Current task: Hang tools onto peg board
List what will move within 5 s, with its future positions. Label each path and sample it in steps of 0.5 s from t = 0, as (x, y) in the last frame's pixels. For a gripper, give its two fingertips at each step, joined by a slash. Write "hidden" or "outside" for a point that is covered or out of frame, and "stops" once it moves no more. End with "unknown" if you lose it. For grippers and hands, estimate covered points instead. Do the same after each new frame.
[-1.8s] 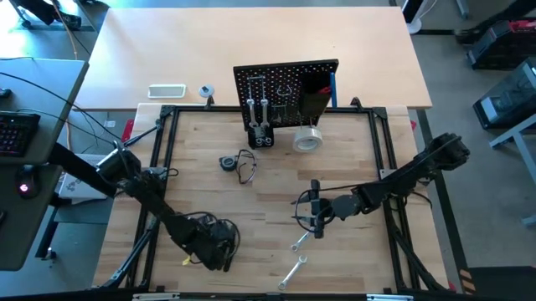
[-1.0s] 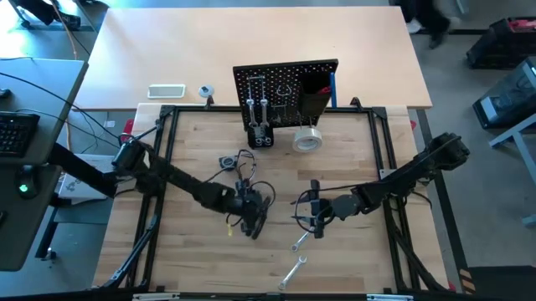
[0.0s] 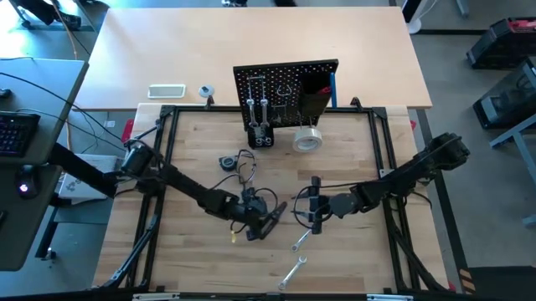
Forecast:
robot's left gripper: (262, 209)/(264, 220) (270, 207)/(270, 217) (272, 207)/(271, 215) (274, 208)/(274, 216) (266, 212)/(265, 220) (264, 216)/(263, 224) (258, 211)/(257, 220) (258, 208)/(258, 218) (257, 209)/(257, 219) (265, 205)/(266, 215) (272, 207)/(273, 216)
robot's right gripper: (291, 211)/(291, 199) (295, 211)/(294, 200) (289, 215)/(287, 204) (285, 215)/(284, 204) (285, 214)/(285, 203) (286, 214)/(285, 203) (285, 214)/(284, 203) (286, 217)/(284, 205) (283, 217)/(281, 206) (280, 223)/(277, 213) (284, 223)/(281, 213)

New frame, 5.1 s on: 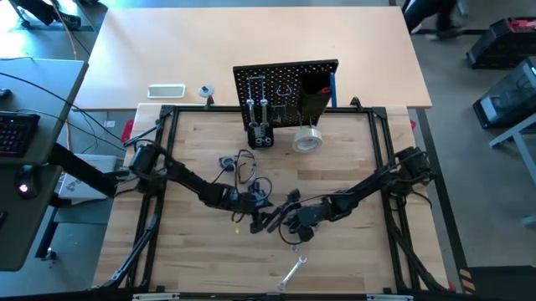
small silver wrench: (305, 236) (299, 230) (294, 228) stops
robot's left gripper: (272, 205)/(273, 214) (273, 205)/(274, 214) (274, 206)/(274, 214) (273, 205)/(273, 214) (271, 211)/(271, 225) (269, 209)/(270, 224) (267, 208)/(268, 222) (266, 204)/(268, 219) (266, 200)/(268, 215) stops
robot's right gripper: (284, 222)/(280, 212) (279, 211)/(277, 203) (280, 207)/(280, 201) (284, 210)/(283, 203) (283, 208)/(280, 198) (281, 212)/(278, 202) (284, 213)/(280, 203) (285, 215)/(282, 205) (285, 214)/(283, 204) (288, 214)/(286, 204) (289, 214)/(288, 204)

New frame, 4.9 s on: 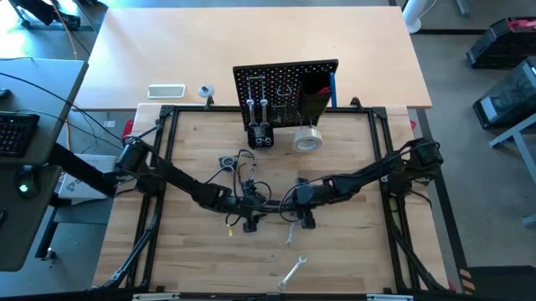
black pliers: (276, 207) (276, 207) (278, 207) (279, 207) (280, 207) (284, 207) (287, 208) (288, 204) (288, 198) (287, 192) (289, 171)
robot's left gripper: (266, 198)/(267, 213) (266, 199)/(266, 214) (269, 200)/(268, 214) (269, 202)/(269, 213) (270, 201)/(269, 212) (271, 201)/(270, 212) (275, 201)/(274, 212) (276, 200)/(274, 211) (274, 193)/(271, 203) (275, 187)/(273, 196) (273, 170)/(275, 180)
robot's right gripper: (290, 215)/(288, 204) (284, 213)/(283, 201) (285, 213)/(284, 201) (285, 209)/(285, 204) (284, 207)/(284, 205) (287, 207)/(287, 202) (299, 199)/(299, 192) (307, 201)/(307, 194) (306, 207)/(306, 200) (309, 204)/(309, 197) (323, 194)/(324, 186)

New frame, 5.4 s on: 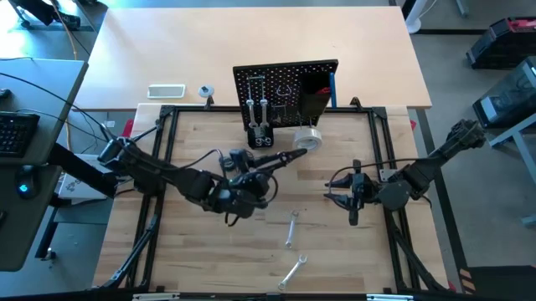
black pliers: (287, 157) (290, 150) (280, 143) (269, 136) (263, 131) (270, 140) (284, 159) (296, 179) (295, 198) (292, 203) (289, 208)
robot's left gripper: (267, 156)/(272, 169) (272, 152)/(278, 163) (266, 149)/(275, 159) (260, 144)/(268, 154) (243, 130)/(253, 138) (254, 139)/(264, 150) (265, 150)/(273, 161) (279, 173)/(280, 181) (281, 188)/(278, 196) (280, 196)/(274, 204) (277, 201)/(270, 209)
robot's right gripper: (324, 194)/(325, 186) (321, 197)/(322, 188) (319, 199)/(320, 191) (319, 196)/(321, 188) (319, 196)/(321, 188) (315, 195)/(317, 187) (312, 190)/(314, 180) (322, 191)/(323, 181) (313, 193)/(312, 185) (298, 202)/(298, 195) (280, 210)/(280, 204)

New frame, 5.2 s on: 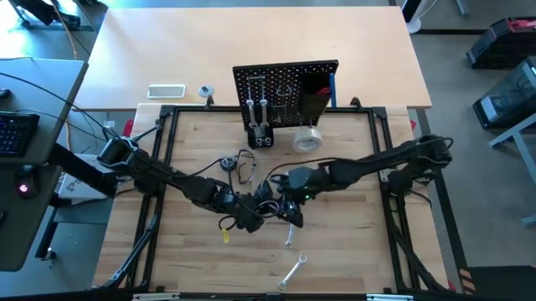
black pliers: (288, 210) (286, 210) (290, 201) (295, 174) (298, 113) (304, 91) (308, 88) (312, 88) (313, 90) (313, 90) hidden
robot's left gripper: (277, 202)/(270, 209) (276, 202)/(269, 209) (272, 194)/(266, 201) (263, 179)/(261, 189) (253, 178)/(253, 191) (247, 182)/(248, 195) stops
robot's right gripper: (275, 211)/(275, 205) (270, 211)/(269, 209) (278, 206)/(278, 205) (286, 178)/(286, 177) (293, 92)/(294, 91) (288, 62)/(289, 61) (291, 65)/(292, 64) (295, 66)/(296, 65) (297, 69)/(299, 67) (297, 70)/(299, 67) (296, 71)/(303, 65)

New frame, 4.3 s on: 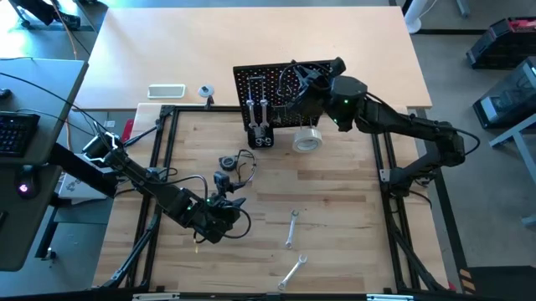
small silver wrench: (291, 229) (291, 229) (291, 229) (291, 229) (291, 229) (291, 229) (291, 229) (291, 229) (285, 228) (281, 231) (280, 232)
robot's left gripper: (245, 184)/(246, 197) (246, 184)/(246, 197) (246, 183)/(247, 196) (247, 184)/(248, 197) (252, 213)/(249, 228) (275, 228)/(272, 242) (285, 227)/(284, 240) (284, 227)/(284, 237) (283, 226)/(281, 236) (277, 218)/(275, 229) (274, 230)/(271, 240)
robot's right gripper: (297, 69)/(299, 67) (298, 70)/(305, 64) (300, 69)/(308, 62) (307, 80)/(315, 71) (310, 185)/(310, 175) (307, 241)/(304, 232) (300, 239)/(298, 231) (289, 237)/(288, 230) (283, 232)/(282, 224) (288, 224)/(287, 217) (288, 230)/(286, 223)

